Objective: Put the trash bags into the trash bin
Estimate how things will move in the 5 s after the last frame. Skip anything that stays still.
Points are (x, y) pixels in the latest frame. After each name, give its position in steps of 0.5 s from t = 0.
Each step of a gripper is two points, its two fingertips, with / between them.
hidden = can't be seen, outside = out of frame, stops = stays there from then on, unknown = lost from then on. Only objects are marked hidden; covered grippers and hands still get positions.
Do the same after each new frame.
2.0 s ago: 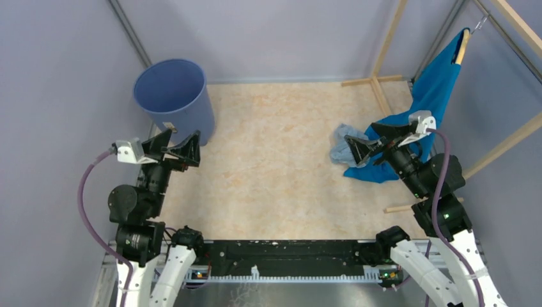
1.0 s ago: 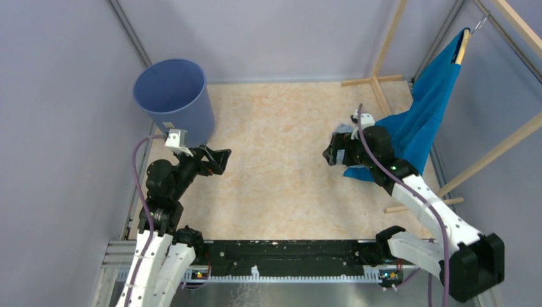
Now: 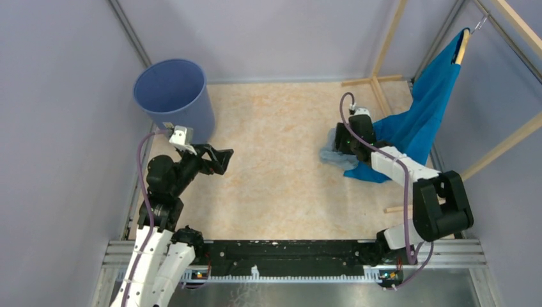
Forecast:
light blue plastic trash bag: (341, 149) (281, 184) (279, 192) (284, 193) (282, 182) (280, 170) (274, 161) (273, 160) (272, 158) (265, 160) (274, 163)
robot's left gripper: (211, 145)/(232, 149) (220, 149)/(239, 154) (249, 174)/(264, 177) (269, 188)/(274, 188) (267, 163)/(267, 163) (264, 165)/(264, 165) (258, 162)/(258, 162) (258, 162)/(258, 162) (245, 153)/(245, 153) (231, 156)/(231, 156) (231, 155)/(231, 155)
robot's right gripper: (334, 145)/(347, 146) (280, 185)/(286, 180) (284, 181)/(300, 170) (307, 187)/(326, 180) (299, 190)/(313, 182) (302, 174)/(307, 167) (299, 173)/(299, 164) (295, 160)/(297, 156) (310, 166)/(310, 166) (311, 174)/(311, 174) (314, 166)/(314, 166)

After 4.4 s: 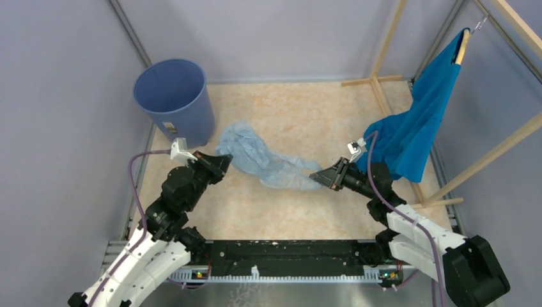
light blue plastic trash bag: (263, 159) (273, 162) (282, 165) (290, 167) (292, 168) (292, 168) (299, 166) (304, 162) (301, 160) (299, 158) (308, 185)
robot's left gripper: (230, 155)/(230, 155) (231, 155)/(231, 155) (235, 151)/(256, 138) (247, 175)/(268, 176) (250, 165)/(269, 171) (244, 173)/(263, 180) (255, 178)/(272, 187) (283, 191)/(294, 213) (278, 191)/(286, 216) (275, 190)/(282, 203) (287, 197)/(287, 197)
robot's right gripper: (310, 174)/(310, 174) (315, 163)/(315, 162) (330, 174)/(332, 174) (332, 168)/(353, 169) (297, 159)/(318, 150) (287, 164)/(303, 160) (304, 159)/(304, 159) (306, 160)/(306, 160) (304, 163)/(304, 163) (305, 159)/(305, 159) (308, 157)/(323, 159)

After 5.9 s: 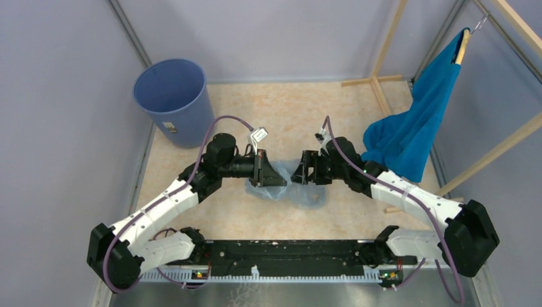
light blue plastic trash bag: (286, 184) (285, 179) (285, 174) (283, 175) (282, 175) (281, 171) (280, 170) (273, 172) stops
robot's left gripper: (286, 182)/(286, 182) (271, 175)/(284, 181) (246, 168)/(266, 177) (247, 173)/(265, 183) (243, 171)/(243, 171) (228, 169)/(228, 169) (228, 169)/(228, 169) (230, 168)/(230, 168) (231, 169)/(231, 169) (233, 170)/(233, 170) (236, 171)/(236, 171)
robot's right gripper: (291, 178)/(306, 178) (299, 173)/(299, 173) (301, 172)/(301, 172) (299, 172)/(299, 172) (303, 172)/(303, 172) (306, 164)/(321, 164) (316, 159)/(333, 162) (330, 150)/(345, 154) (311, 170)/(326, 174) (305, 163)/(318, 165) (313, 167)/(313, 167)

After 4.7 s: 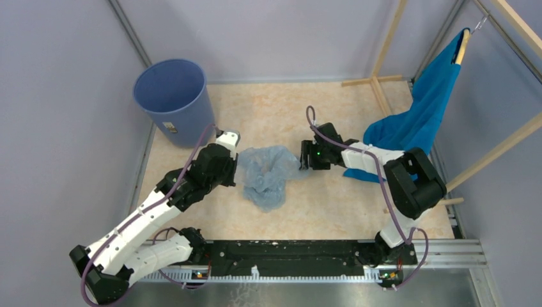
light blue plastic trash bag: (270, 174) (275, 174) (296, 34) (296, 149) (298, 47) (292, 135) (292, 100) (289, 118) (297, 75) (279, 141) (282, 133)
robot's left gripper: (234, 170)/(234, 170) (242, 167)/(242, 167) (251, 66)/(251, 66) (259, 153)/(259, 153) (227, 82)/(227, 82) (252, 136)/(252, 136) (239, 102)/(239, 102) (252, 121)/(252, 121) (244, 83)/(244, 83) (240, 121)/(240, 121) (253, 99)/(253, 99)
robot's right gripper: (300, 168)/(312, 168) (315, 154)/(315, 154) (345, 38)/(345, 38) (317, 147)/(317, 147) (362, 67)/(362, 67) (324, 112)/(324, 112) (345, 85)/(345, 85) (316, 111)/(316, 111) (347, 63)/(347, 63) (317, 114)/(317, 114) (329, 87)/(329, 87)

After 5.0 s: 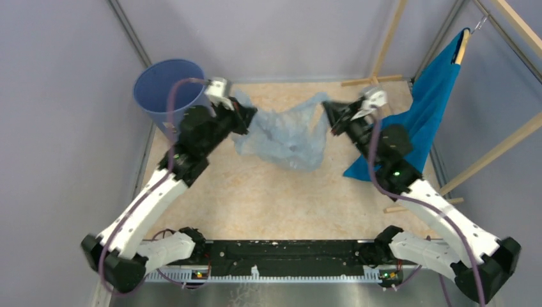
light blue plastic trash bag: (282, 132) (283, 94) (282, 110) (271, 132) (268, 150) (266, 152) (265, 153) (266, 153) (284, 155) (324, 162) (331, 170)
robot's left gripper: (257, 109)/(257, 109) (266, 59)/(266, 59) (247, 168)/(247, 168) (232, 132)/(232, 132) (270, 138)/(270, 138) (278, 133)/(278, 133) (277, 133)/(277, 133) (268, 134)/(276, 135) (198, 113)/(227, 113) (186, 87)/(214, 86) (193, 97)/(211, 97)
robot's right gripper: (321, 100)/(321, 100) (314, 58)/(314, 58) (311, 159)/(311, 159) (322, 117)/(322, 117) (286, 142)/(286, 142) (273, 143)/(275, 140) (261, 153)/(270, 145) (264, 143)/(264, 143) (306, 145)/(306, 145) (327, 148)/(327, 148) (330, 157)/(330, 157)

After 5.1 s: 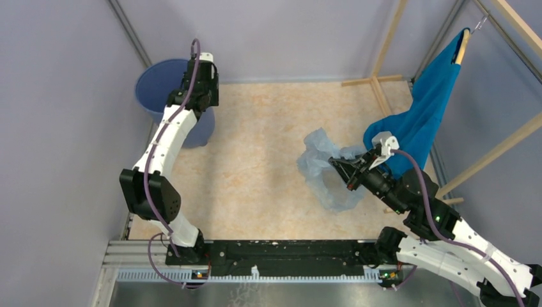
light blue plastic trash bag: (332, 171) (330, 170) (331, 157) (340, 130) (338, 97) (305, 92) (272, 106) (271, 119) (274, 114) (266, 122) (257, 130)
blue trash bin: (176, 102) (169, 115) (203, 126) (241, 140) (251, 143) stops
robot's left gripper: (195, 98)/(210, 98) (203, 102)/(205, 102) (239, 123)/(241, 124) (273, 152)/(274, 153) (270, 146)/(285, 157) (210, 141)/(228, 160) (199, 140)/(219, 154) (210, 113)/(234, 111) (243, 123)/(256, 123) (224, 130)/(244, 131) (204, 149)/(226, 149)
robot's right gripper: (329, 157)/(329, 157) (328, 157)/(328, 157) (321, 141)/(321, 141) (353, 104)/(353, 104) (330, 56)/(330, 56) (242, 32)/(242, 32) (303, 41)/(303, 41) (309, 80)/(309, 80) (292, 76)/(292, 76) (252, 96)/(252, 96) (237, 115)/(237, 115)

